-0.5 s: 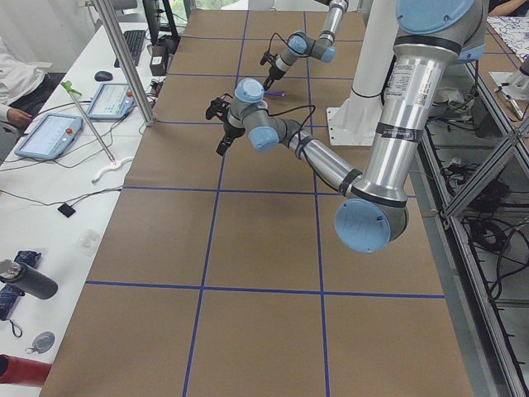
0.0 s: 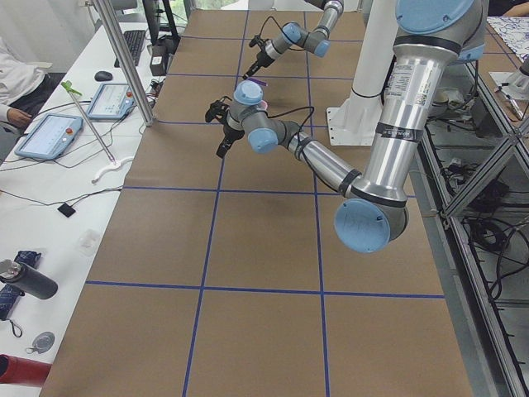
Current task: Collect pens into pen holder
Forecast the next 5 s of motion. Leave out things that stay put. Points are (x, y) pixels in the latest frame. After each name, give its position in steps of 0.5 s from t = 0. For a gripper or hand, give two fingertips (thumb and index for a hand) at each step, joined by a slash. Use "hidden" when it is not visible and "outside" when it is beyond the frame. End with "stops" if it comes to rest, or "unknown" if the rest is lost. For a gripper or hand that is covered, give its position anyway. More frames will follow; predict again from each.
purple pen: (257, 81) (251, 80) (246, 79) hidden hidden hidden hidden (258, 113) stops
robot's left gripper: (221, 157)/(232, 141) (220, 163)/(231, 147) (220, 165)/(231, 149) (219, 168)/(230, 152) (219, 168)/(230, 152) (219, 168)/(230, 152) (220, 169)/(230, 153) (220, 183)/(232, 166) (209, 213)/(223, 192) (216, 259)/(230, 234) (228, 288)/(239, 258)
robot's right gripper: (243, 79)/(244, 78) (234, 70)/(235, 69) (233, 72)/(234, 71) (237, 82)/(238, 81) (241, 86)/(243, 84) (240, 86)/(244, 81) (228, 81)/(235, 74) (223, 68)/(227, 58) (229, 43)/(229, 35) (241, 23)/(238, 16) (254, 19)/(251, 11)

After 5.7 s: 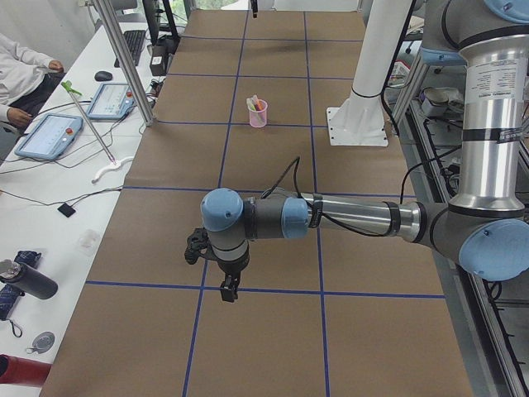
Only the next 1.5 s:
human hand on the left: (31, 117)/(28, 123) (45, 105)/(44, 112) (59, 93)/(60, 101) (69, 85)/(72, 93)
human hand on the right: (60, 69)/(64, 70) (63, 74)/(67, 75) (66, 78)/(70, 80) (68, 81)/(73, 84)

